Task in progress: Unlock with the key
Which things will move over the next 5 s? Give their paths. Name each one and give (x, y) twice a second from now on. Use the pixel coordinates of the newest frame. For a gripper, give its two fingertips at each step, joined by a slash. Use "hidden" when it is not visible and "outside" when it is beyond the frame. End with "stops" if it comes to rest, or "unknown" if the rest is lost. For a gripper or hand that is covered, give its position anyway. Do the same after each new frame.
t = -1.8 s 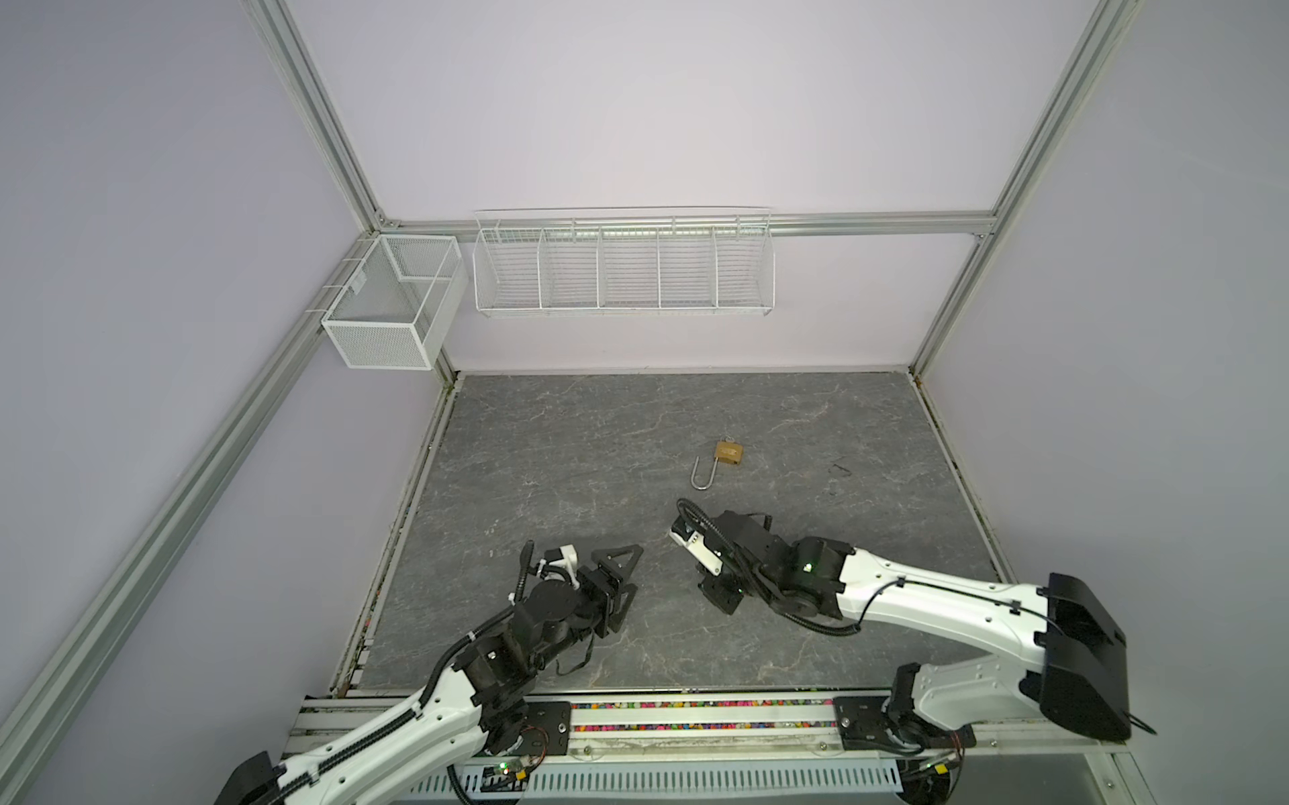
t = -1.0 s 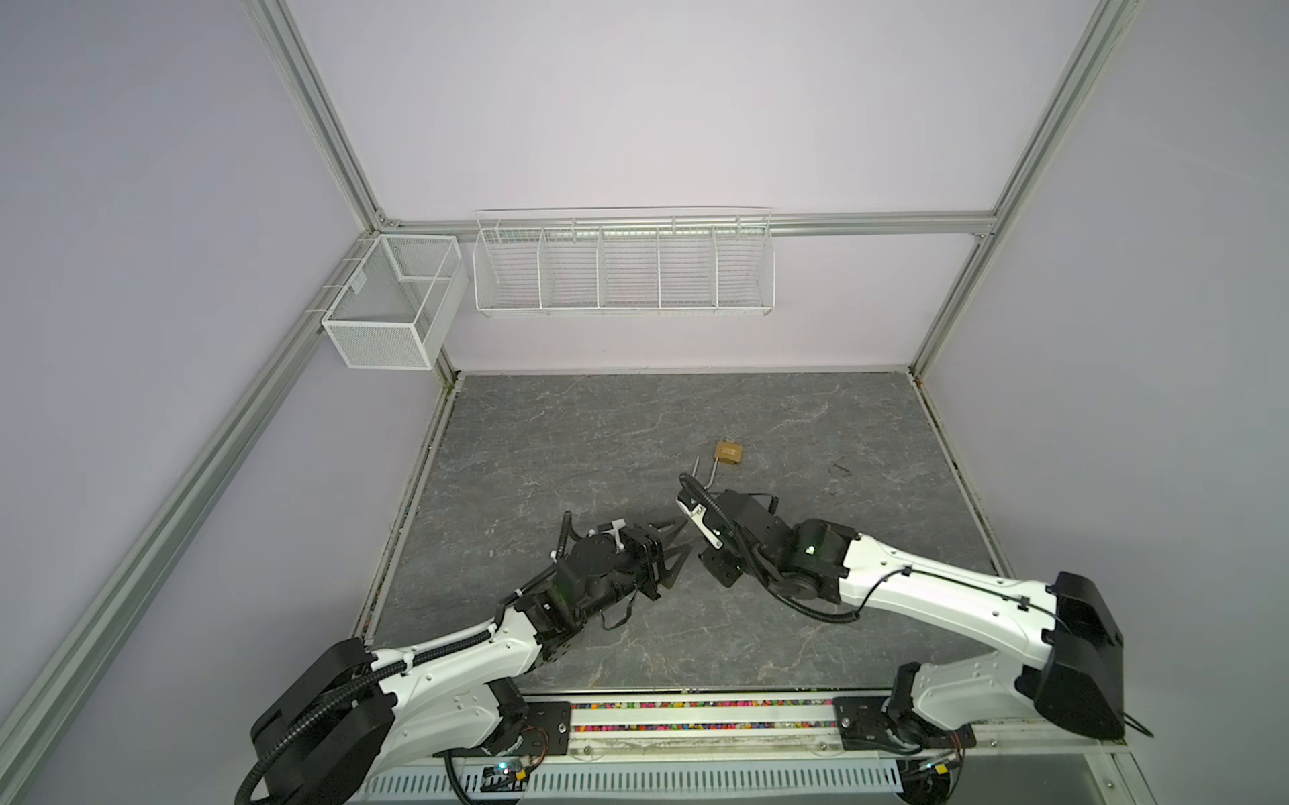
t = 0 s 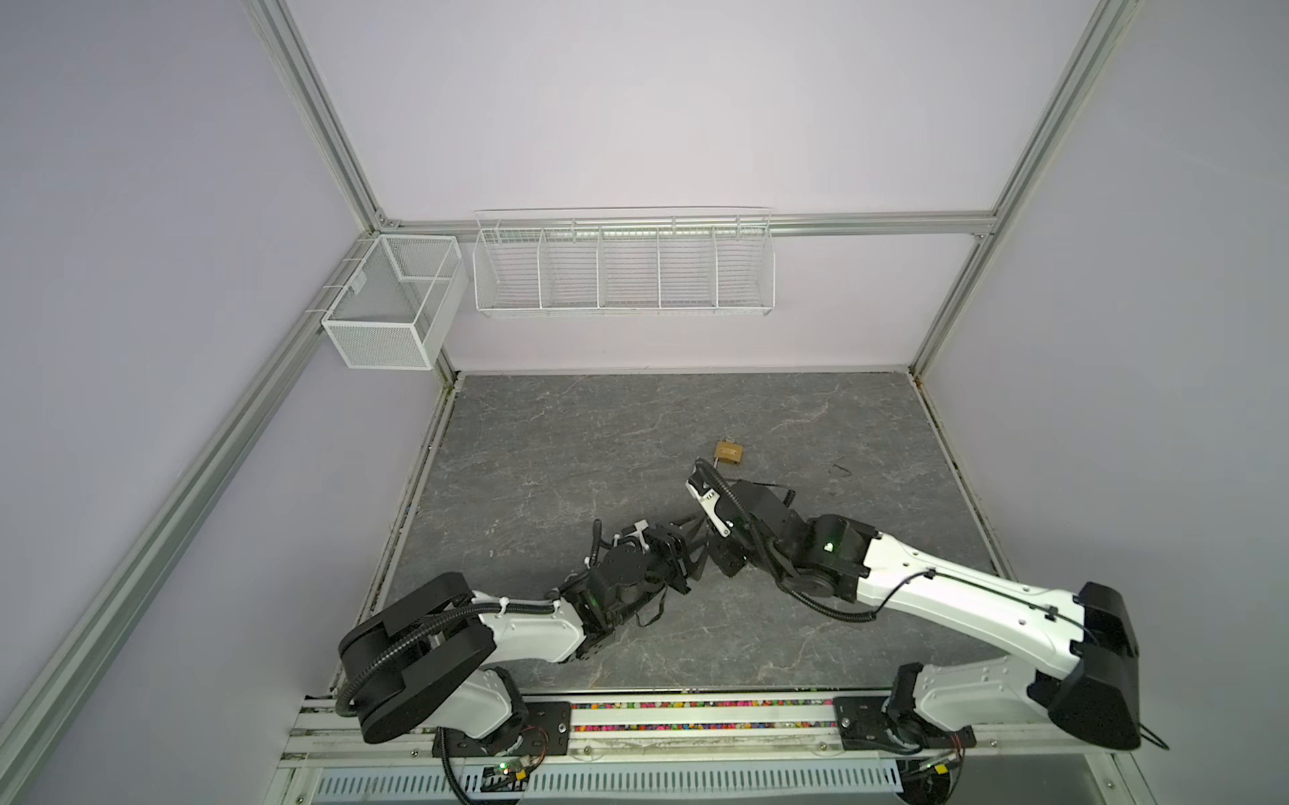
small silver key: hidden hidden hidden (713, 514) (720, 527) (725, 525) (723, 513) (731, 515) (733, 519) (747, 563) (747, 576)
left gripper: (705, 515)/(711, 543) (706, 508)/(709, 529) (708, 500)/(708, 515) (714, 490)/(713, 500) (721, 506)/(720, 515) (729, 509)/(729, 517) (725, 499)/(725, 507) (735, 497)/(737, 505) (705, 497)/(705, 511) (616, 561)/(610, 578) (598, 580)/(584, 600)
right gripper: (705, 539)/(711, 549) (721, 542)/(732, 544) (737, 545)/(753, 539) (744, 548)/(764, 534) (737, 540)/(750, 527) (725, 533)/(733, 523) (721, 527)/(729, 519) (729, 527)/(735, 519) (733, 533)/(737, 527) (751, 580)/(755, 574) (751, 590)/(755, 584)

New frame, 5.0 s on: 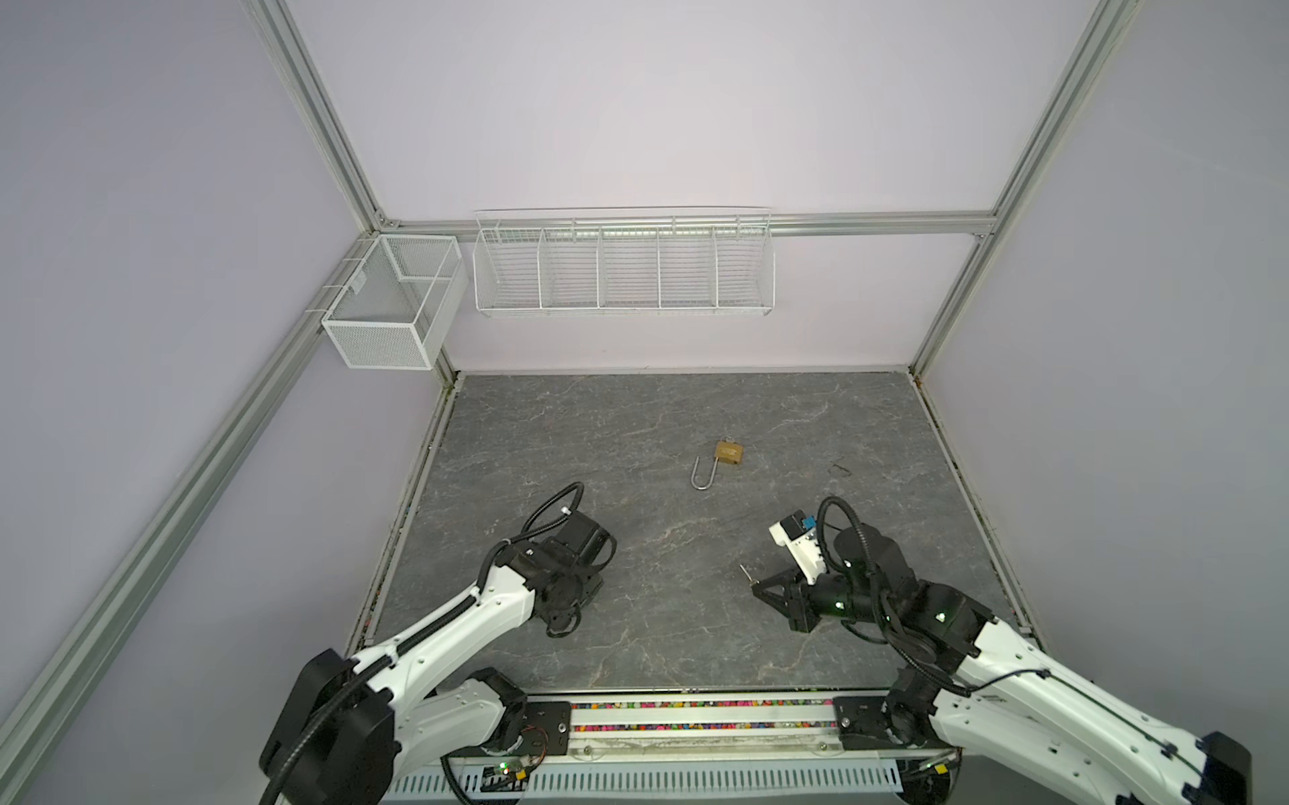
small blue padlock: hidden hidden (588, 592) (588, 592) hidden (600, 568) (624, 516) (627, 506) (626, 507) (629, 512) (645, 541)
small silver key: (747, 576) (761, 580) (767, 582) (769, 584) (769, 584) (766, 585) (759, 586) (770, 587) stops
left gripper: (598, 580)/(584, 600) (604, 580)/(582, 602) (602, 584)/(578, 604) (600, 586)/(578, 604) (598, 588)/(578, 606) (602, 573)/(583, 591) (618, 518)/(620, 530) (648, 497)/(627, 497) (648, 504)/(620, 501) (643, 512)/(620, 510) (653, 536)/(642, 543)
right gripper: (751, 590)/(755, 584) (765, 596)/(769, 590) (771, 598)/(775, 592) (773, 600)/(777, 594) (773, 600)/(777, 594) (770, 601)/(774, 595) (763, 602)/(767, 596) (773, 602)/(777, 596) (787, 610)/(792, 604) stops

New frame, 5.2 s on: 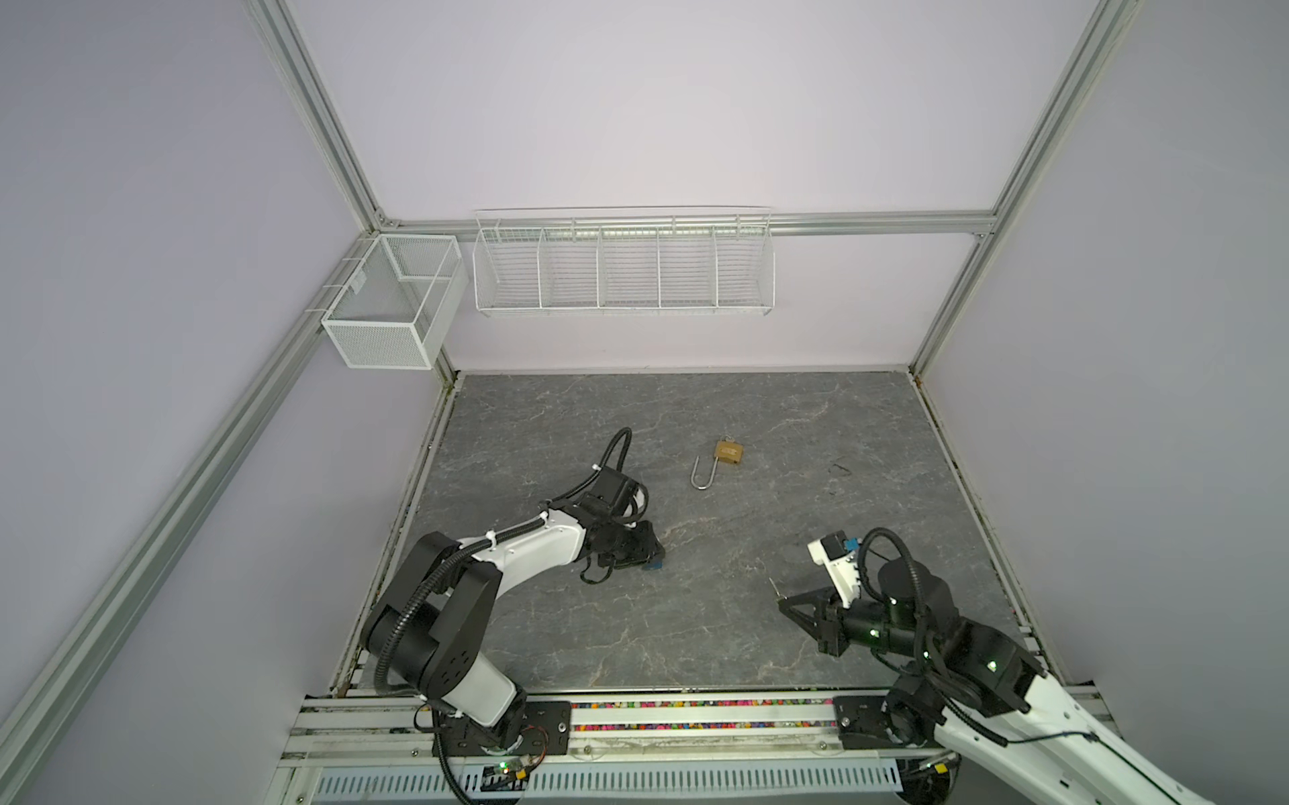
small blue padlock: (655, 557) (666, 576) (665, 588) hidden hidden hidden hidden hidden hidden hidden hidden
small silver key: (775, 590) (744, 585) (728, 580) (736, 576) (742, 580) (745, 582) (750, 583) (746, 577) (736, 566) (727, 555) (723, 549)
left gripper: (661, 551)/(655, 563) (674, 568)/(666, 580) (666, 575)/(658, 586) (657, 575)/(647, 585) (664, 579)/(648, 587) (675, 581)/(654, 583) (670, 590)/(651, 587) (678, 587)/(663, 586) (692, 576)/(684, 580) (707, 565)/(705, 574) (713, 545)/(712, 553)
right gripper: (777, 606)/(781, 600) (745, 599)/(750, 593) (731, 594)/(735, 588) (738, 591)/(742, 585) (744, 596)/(748, 590) (747, 596)/(751, 590) (752, 597)/(756, 591) (748, 591)/(752, 585) (738, 580)/(742, 574) (729, 570)/(733, 563) (725, 563)/(729, 557)

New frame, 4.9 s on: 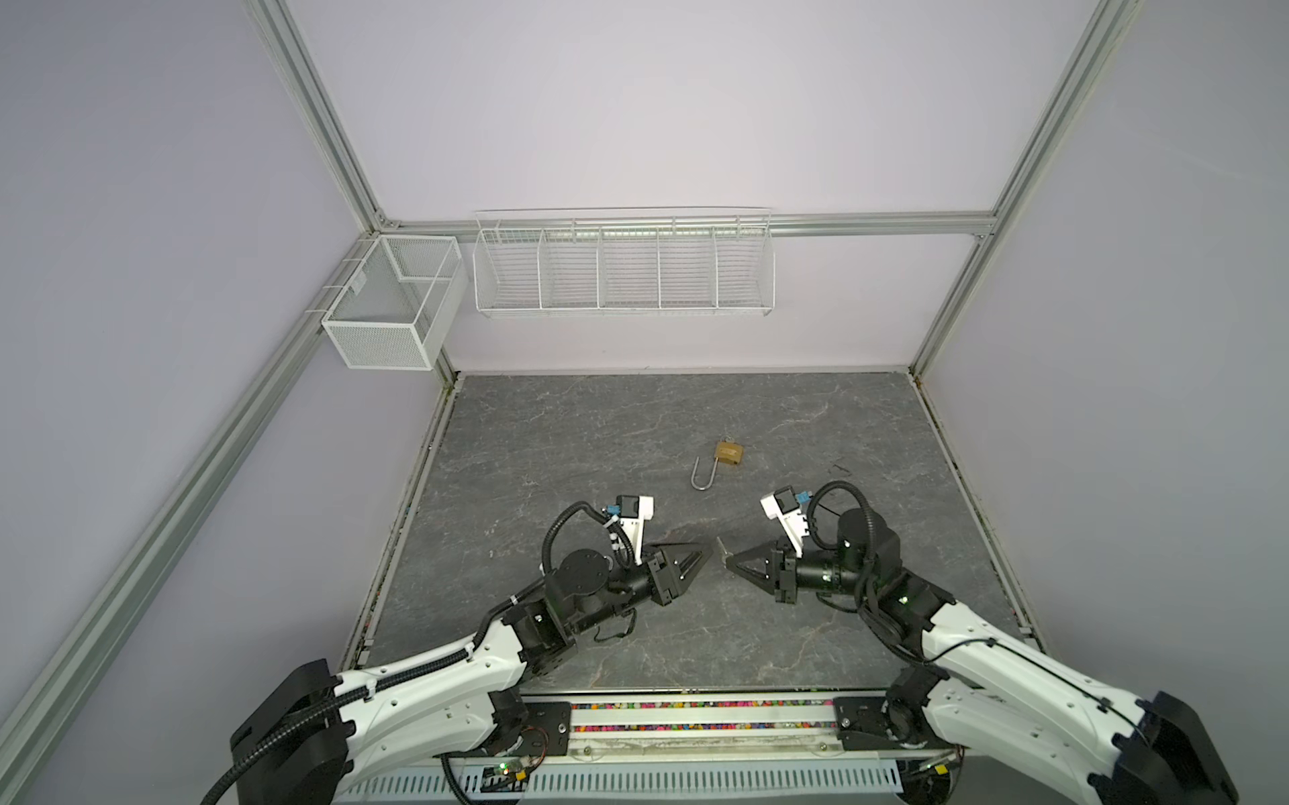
small silver key: (723, 549) (722, 549) (716, 548) (706, 544) (696, 540) hidden hidden hidden hidden hidden hidden
left gripper: (707, 547)/(707, 555) (722, 540)/(719, 549) (719, 536)/(715, 547) (705, 533)/(701, 544) (692, 530)/(688, 542) (685, 559)/(677, 570) (683, 570)/(673, 580) stops
right gripper: (725, 563)/(729, 557) (724, 561)/(728, 555) (728, 559)/(735, 552) (744, 558)/(758, 547) (760, 558)/(782, 542) (725, 572)/(751, 566) (713, 588)/(737, 580) (705, 594)/(727, 586) (707, 594)/(728, 586) (708, 594)/(729, 586) (698, 595)/(718, 587)

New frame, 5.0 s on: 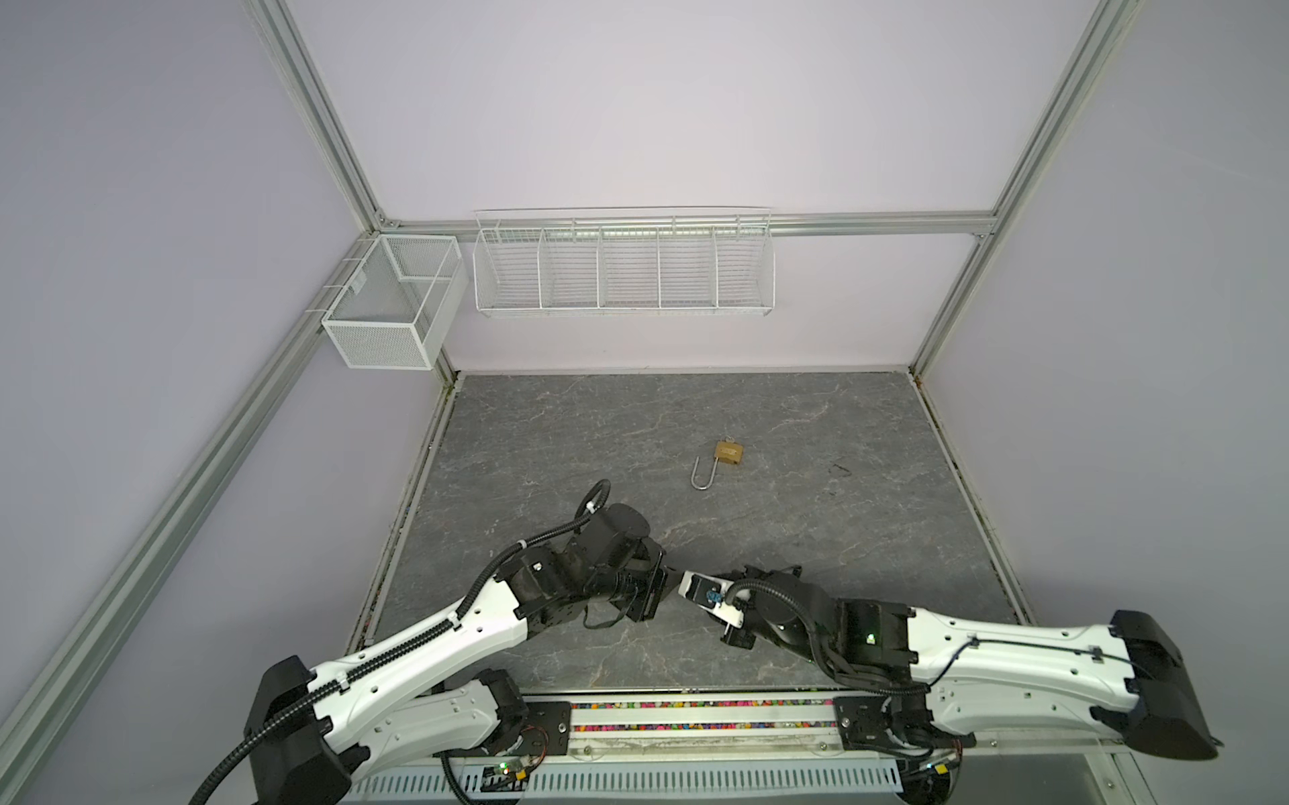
small silver key: hidden hidden hidden hidden hidden (725, 549) (738, 566) (741, 574) (741, 576) (743, 576) (733, 577)
left gripper: (681, 572)/(675, 582) (675, 570)/(669, 580) (671, 570)/(665, 580) (671, 566)/(665, 576) (667, 561)/(663, 578) (645, 553)/(629, 568) (629, 587)/(606, 590) (628, 581)/(603, 583) (624, 584)/(602, 586) (626, 580)/(606, 584) (649, 580)/(636, 589)
right gripper: (697, 596)/(717, 588) (691, 592)/(707, 586) (687, 592)/(699, 586) (689, 588)/(697, 582) (697, 584)/(703, 578) (725, 562)/(730, 556) (746, 572)/(750, 568) (747, 580)/(753, 576) (747, 582)/(753, 578) (749, 582)/(755, 578) (739, 583)/(742, 579)

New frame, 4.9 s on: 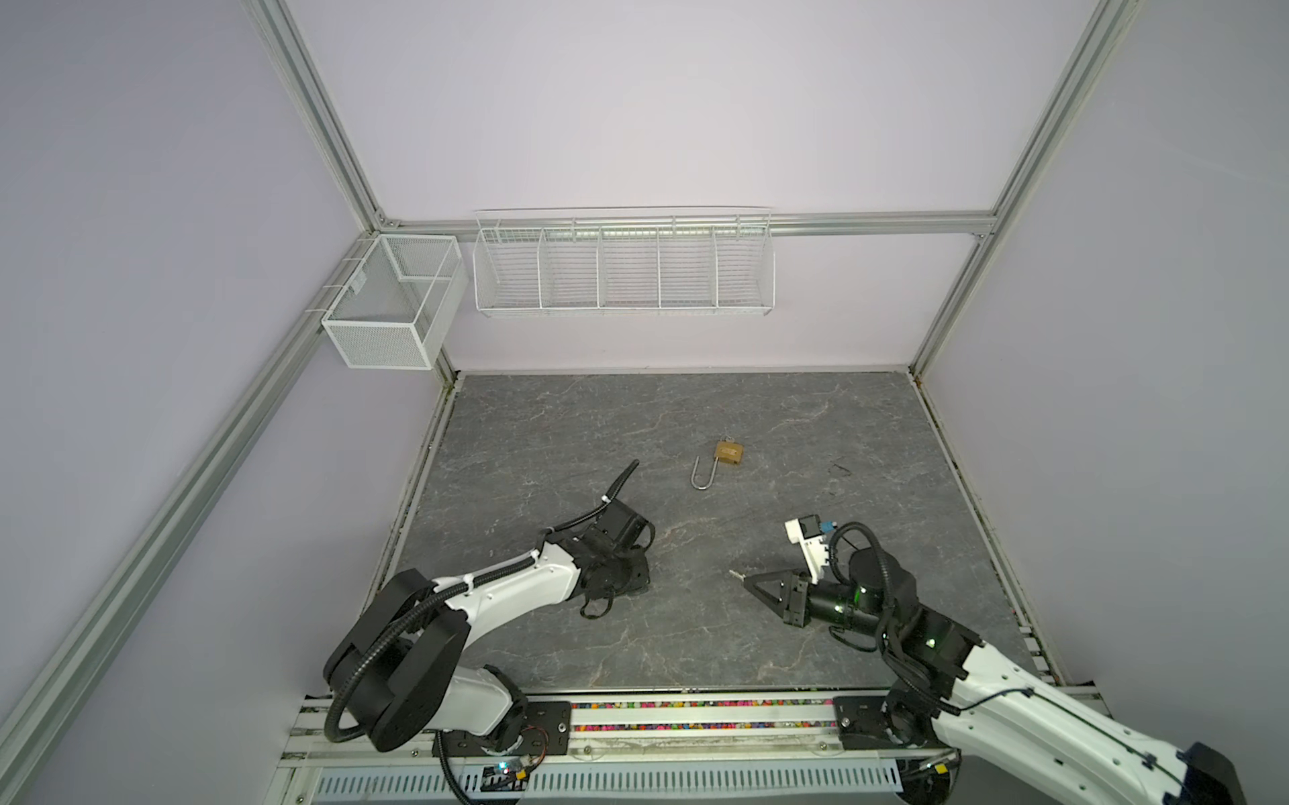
small blue padlock: hidden (661, 563) (671, 553) (674, 549) (676, 544) (678, 541) (679, 538) stops
small silver key: (737, 576) (703, 588) (697, 568) (695, 565) (693, 562) (696, 558) (700, 555) (703, 551) (699, 549) stops
left gripper: (647, 584)/(632, 592) (665, 555)/(659, 572) (673, 543)/(669, 559) (676, 540)/(672, 556) (678, 536)/(674, 552) (678, 535)/(678, 550) (677, 535)/(681, 547) (677, 535)/(685, 545) stops
right gripper: (743, 582)/(747, 578) (709, 594)/(711, 588) (701, 574)/(703, 568) (699, 570)/(701, 564) (697, 566)/(699, 560) (700, 563)/(703, 557) (704, 560)/(707, 554) (707, 557)/(711, 551) (703, 557)/(707, 551) (697, 557)/(701, 551) (692, 557)/(696, 551)

